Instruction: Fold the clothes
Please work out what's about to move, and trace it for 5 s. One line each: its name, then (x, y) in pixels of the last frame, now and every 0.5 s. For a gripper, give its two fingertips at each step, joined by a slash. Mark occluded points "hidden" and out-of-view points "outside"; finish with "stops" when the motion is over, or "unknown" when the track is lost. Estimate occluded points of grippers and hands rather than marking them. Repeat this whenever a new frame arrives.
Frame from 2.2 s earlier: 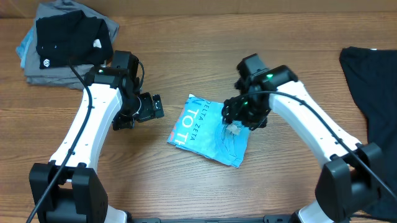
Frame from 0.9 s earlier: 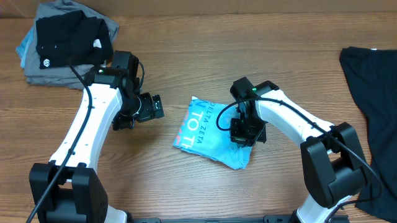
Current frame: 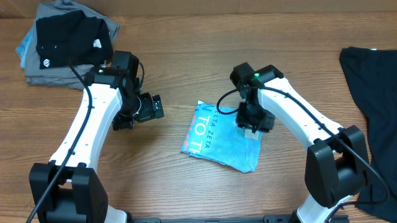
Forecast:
folded blue printed T-shirt: (223, 136) (223, 136) (247, 140) stops
robot's left gripper: (131, 125)/(160, 116) (131, 125)/(160, 116) (131, 126)/(160, 116) (138, 119)/(167, 110) stops
robot's right gripper: (246, 128)/(258, 130) (244, 137)/(246, 137) (269, 144)/(270, 144) (258, 131)/(287, 140) (250, 107)/(277, 117) (247, 95)/(273, 105) stops

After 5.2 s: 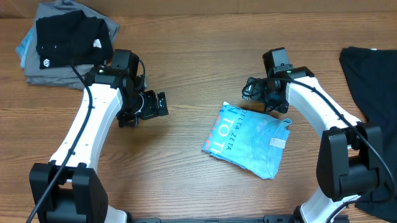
robot's left gripper: (139, 121)/(167, 113) (139, 121)/(167, 113) (139, 121)/(167, 113) (139, 121)/(167, 113) (139, 121)/(167, 113) (129, 119)/(159, 114) (127, 118)/(157, 114) (141, 115)/(168, 101) (158, 107)/(182, 96) (208, 103)/(235, 106) (212, 120)/(235, 118)
robot's right gripper: (247, 95)/(273, 105) (247, 95)/(273, 105) (247, 95)/(273, 105) (247, 95)/(273, 105) (247, 95)/(273, 105) (247, 95)/(273, 105) (246, 91)/(272, 101) (232, 86)/(255, 97) (256, 68)/(279, 81) (286, 69)/(312, 83) (286, 75)/(313, 88)

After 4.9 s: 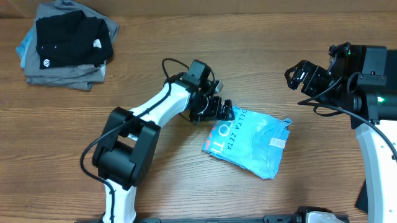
folded blue printed T-shirt: (247, 140) (228, 125) (208, 111) (139, 51) (101, 33) (81, 33) (76, 35) stops
robot's left gripper: (211, 118)/(234, 117) (220, 127)/(221, 127) (185, 88)/(185, 88) (117, 41)/(118, 41) (81, 21)/(82, 21) (51, 24)/(51, 24) (14, 40)/(39, 30) (22, 40)/(51, 22) (30, 47)/(64, 27) (64, 143)/(110, 135) (78, 179)/(123, 169)
robot's right gripper: (286, 74)/(313, 88) (287, 76)/(314, 89) (289, 78)/(317, 92) (288, 88)/(316, 102) (287, 89)/(316, 104) (287, 94)/(315, 109) (286, 102)/(315, 118) (283, 99)/(310, 115) (312, 137)/(348, 148) (319, 182)/(357, 192) (318, 184)/(357, 193)

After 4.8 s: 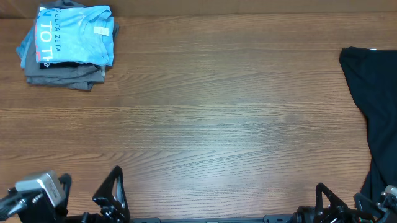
robot's left gripper: (74, 172)/(120, 164) (78, 179)/(123, 169) (78, 179)/(122, 169) (77, 179)/(122, 169) (77, 179)/(122, 169) (77, 179)/(122, 169) (77, 179)/(122, 169) (85, 135)/(130, 143) (96, 130)/(128, 125) (92, 137)/(121, 127) (92, 138)/(120, 127)
robot's right gripper: (318, 184)/(357, 193) (318, 184)/(357, 193) (325, 164)/(365, 171) (293, 123)/(327, 120) (285, 124)/(315, 120) (287, 125)/(316, 126) stops

